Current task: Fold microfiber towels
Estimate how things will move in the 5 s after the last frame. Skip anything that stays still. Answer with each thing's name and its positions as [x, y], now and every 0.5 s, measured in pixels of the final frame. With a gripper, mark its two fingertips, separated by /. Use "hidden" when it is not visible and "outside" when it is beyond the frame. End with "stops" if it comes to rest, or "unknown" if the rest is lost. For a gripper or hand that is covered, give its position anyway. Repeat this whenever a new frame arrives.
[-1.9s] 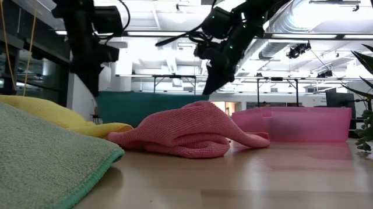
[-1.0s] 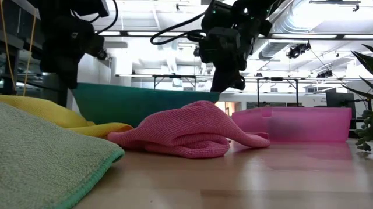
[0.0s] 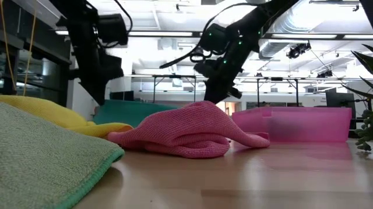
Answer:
robot's left gripper: [101, 105]/[101, 105] [105, 114]/[105, 114] [105, 111]/[106, 112] [101, 105]/[106, 106] [113, 109]/[115, 109] [113, 128]/[113, 128] [99, 133]/[99, 133] [97, 111]/[97, 111] [95, 104]/[95, 103] [89, 123]/[87, 125] [84, 133]/[82, 135]
robot's right gripper: [205, 110]/[205, 110] [205, 113]/[205, 113] [205, 112]/[205, 112] [199, 105]/[208, 109] [198, 101]/[205, 107] [199, 121]/[200, 121] [201, 131]/[201, 131] [196, 116]/[196, 116] [190, 100]/[191, 100] [190, 101]/[193, 104] [191, 101]/[193, 104]

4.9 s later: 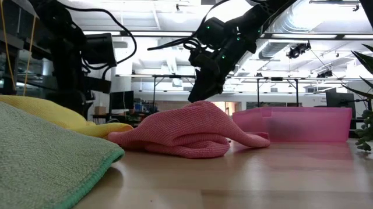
teal microfiber towel: hidden hidden hidden hidden [148, 124] [146, 125] [147, 126] [146, 126] [148, 124] [146, 119] [145, 116]
robot's left gripper: [84, 133]/[81, 135] [83, 133]/[82, 133] [82, 134]/[82, 134] [72, 130]/[72, 130] [84, 118]/[84, 118] [85, 120]/[85, 120] [85, 124]/[85, 124] [70, 120]/[70, 120] [85, 116]/[85, 116] [78, 118]/[78, 118] [87, 98]/[87, 98]
robot's right gripper: [190, 101]/[192, 103] [196, 124]/[194, 125] [195, 140]/[193, 137] [204, 129]/[204, 129] [203, 117]/[203, 117] [196, 114]/[196, 114] [198, 116]/[198, 116] [208, 116]/[208, 116] [201, 116]/[201, 116] [204, 113]/[204, 113] [210, 105]/[210, 105]

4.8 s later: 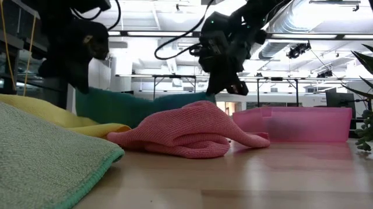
teal microfiber towel: [145, 115] [145, 118] [145, 121] [143, 124] [140, 126] [141, 130] [143, 132] stops
robot's left gripper: [86, 94]/[86, 94] [80, 112]/[80, 112] [89, 114]/[89, 114] [82, 119]/[82, 119] [74, 116]/[74, 116] [73, 115]/[74, 115] [58, 115]/[70, 116] [97, 108]/[104, 108] [84, 119]/[84, 119] [89, 131]/[89, 131] [113, 115]/[113, 115]
robot's right gripper: [210, 96]/[210, 96] [204, 113]/[204, 113] [201, 112]/[201, 112] [195, 120]/[195, 120] [189, 116]/[189, 117] [182, 109]/[193, 117] [181, 107]/[192, 115] [179, 102]/[182, 106] [177, 119]/[177, 119] [191, 135]/[191, 135] [189, 117]/[189, 117]

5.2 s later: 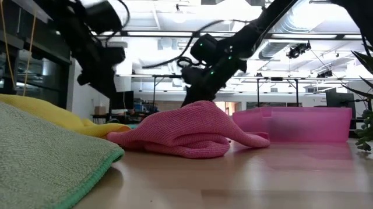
pink plastic bin: [292, 124] [292, 124] [292, 124] [292, 124] [292, 124] [292, 124] [291, 124] [288, 124] [285, 124] stops
robot's left gripper: [116, 100]/[116, 100] [78, 126]/[78, 126] [99, 134]/[99, 134] [93, 134]/[93, 134] [101, 126]/[101, 126] [124, 85]/[124, 85] [128, 75]/[128, 75] stops
robot's right gripper: [178, 116]/[178, 116] [175, 129]/[175, 129] [184, 138]/[184, 138] [197, 139]/[197, 139] [202, 116]/[202, 116] [198, 105]/[206, 111] [195, 118]/[207, 124] [190, 129]/[203, 135] [195, 124]/[207, 129] [178, 93]/[188, 103] [187, 117]/[189, 119]

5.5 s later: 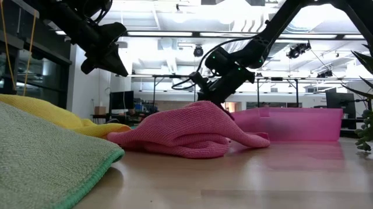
teal microfiber towel: [149, 133] [149, 133] [149, 133] [149, 133] [149, 133] [149, 133] [158, 132] [181, 128] [190, 127] [189, 127] [186, 124]
pink plastic bin: [286, 124] [297, 124] [308, 124] [317, 125] stops
robot's left gripper: [127, 75]/[127, 75] [127, 75]/[127, 75] [127, 75]/[127, 75] [128, 75]/[128, 75] [109, 92]/[109, 92] [98, 119]/[98, 119] [103, 122]/[103, 122] [137, 105]/[137, 105] [125, 126]/[125, 126] [139, 139]/[139, 139] [145, 138]/[145, 138]
robot's right gripper: [191, 117]/[191, 118] [211, 124]/[211, 124] [213, 130]/[213, 130] [223, 114]/[223, 114] [198, 119]/[206, 125] [188, 129]/[201, 135] [211, 135]/[212, 135] [238, 118]/[238, 118] [234, 116]/[234, 116] [231, 116]/[231, 116] [230, 114]/[230, 114]

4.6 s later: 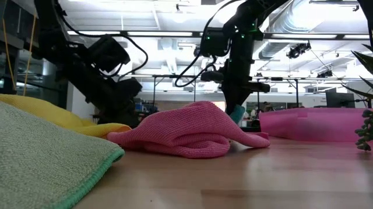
teal microfiber towel: [189, 127] [185, 124] hidden [173, 123] hidden hidden hidden hidden hidden hidden hidden
robot's left gripper: [142, 140]/[142, 140] [144, 139]/[144, 139] [146, 137]/[146, 137] [147, 137]/[147, 137] [148, 136]/[148, 136] [148, 136]/[148, 136] [148, 136]/[148, 136] [148, 136]/[148, 136] [148, 135]/[148, 135] [147, 103]/[147, 103] [177, 115]/[177, 115]
robot's right gripper: [231, 116]/[231, 116] [221, 111]/[221, 111] [190, 101]/[190, 101] [186, 109]/[187, 110] [156, 81]/[166, 93] [188, 90]/[199, 99] [196, 110]/[207, 119] [189, 123]/[192, 125] [181, 107]/[182, 109] [205, 99]/[206, 100] [208, 120]/[209, 121]

